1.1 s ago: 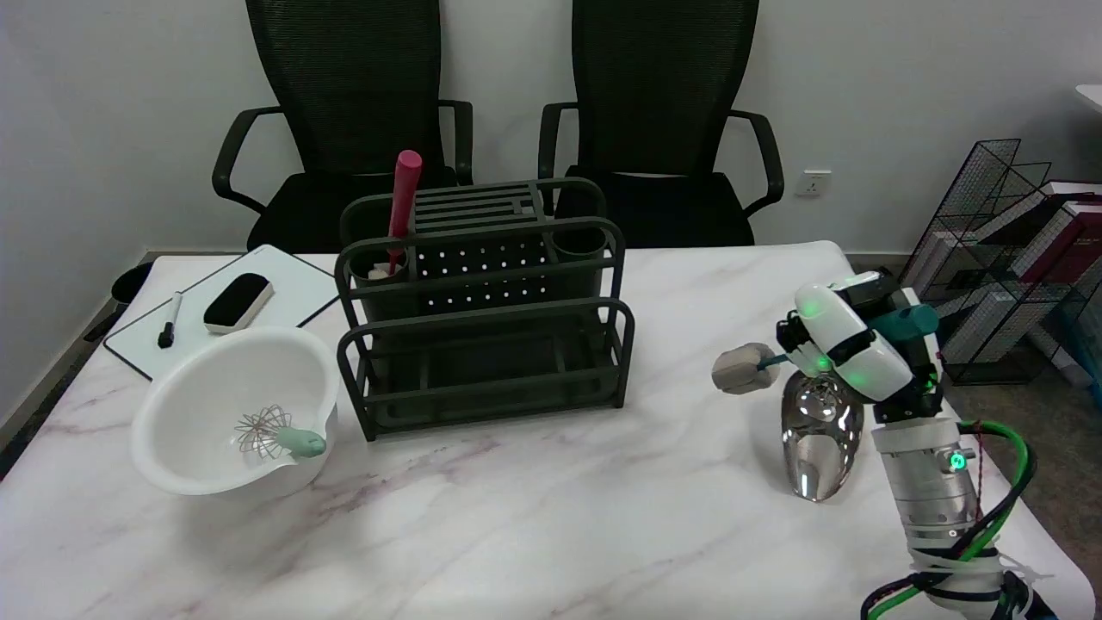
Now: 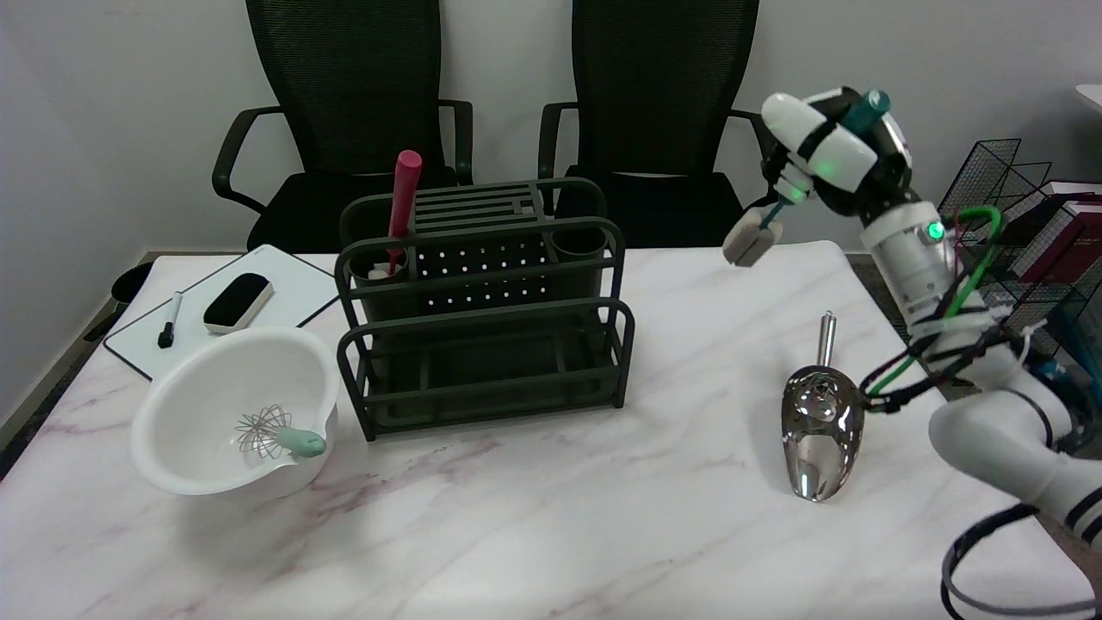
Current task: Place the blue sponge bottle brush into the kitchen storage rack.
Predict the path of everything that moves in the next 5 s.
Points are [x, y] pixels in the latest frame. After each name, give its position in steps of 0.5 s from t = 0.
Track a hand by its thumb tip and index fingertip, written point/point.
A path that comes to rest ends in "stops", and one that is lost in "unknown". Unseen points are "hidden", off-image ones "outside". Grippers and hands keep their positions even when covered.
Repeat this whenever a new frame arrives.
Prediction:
blue sponge bottle brush: [804, 183] [746, 108] [666, 86] [618, 94] [591, 107] [591, 111] [603, 117] [606, 131] [601, 143] [600, 156] [601, 170]
five-fingered robot hand: [770, 105]/[802, 162] [709, 17]/[754, 83] [653, 0]/[680, 17] [588, 0]/[630, 29] [542, 3]/[598, 56] [538, 7]/[595, 66] [548, 17]/[604, 76] [551, 38]/[604, 94] [546, 55]/[599, 108] [548, 66]/[588, 114] [555, 72]/[575, 114]

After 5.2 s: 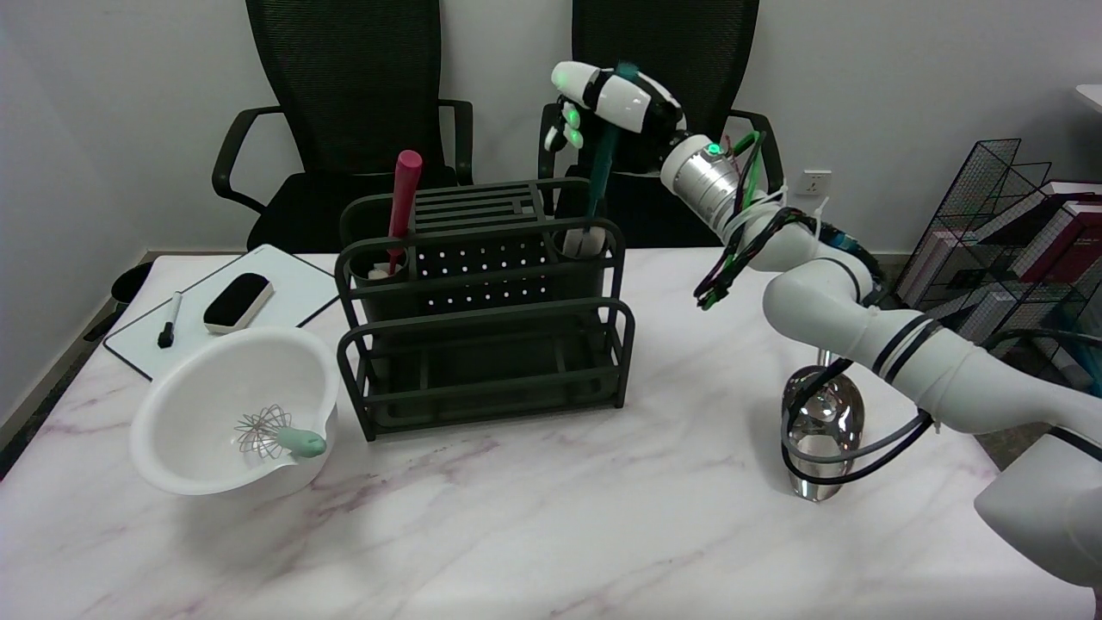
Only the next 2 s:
blue sponge bottle brush: [601, 176] [604, 210] stops
five-fingered robot hand: [558, 74]/[570, 114] [561, 84]/[553, 83] [600, 74]/[609, 30] [686, 74]/[703, 41] [740, 102]/[766, 77]

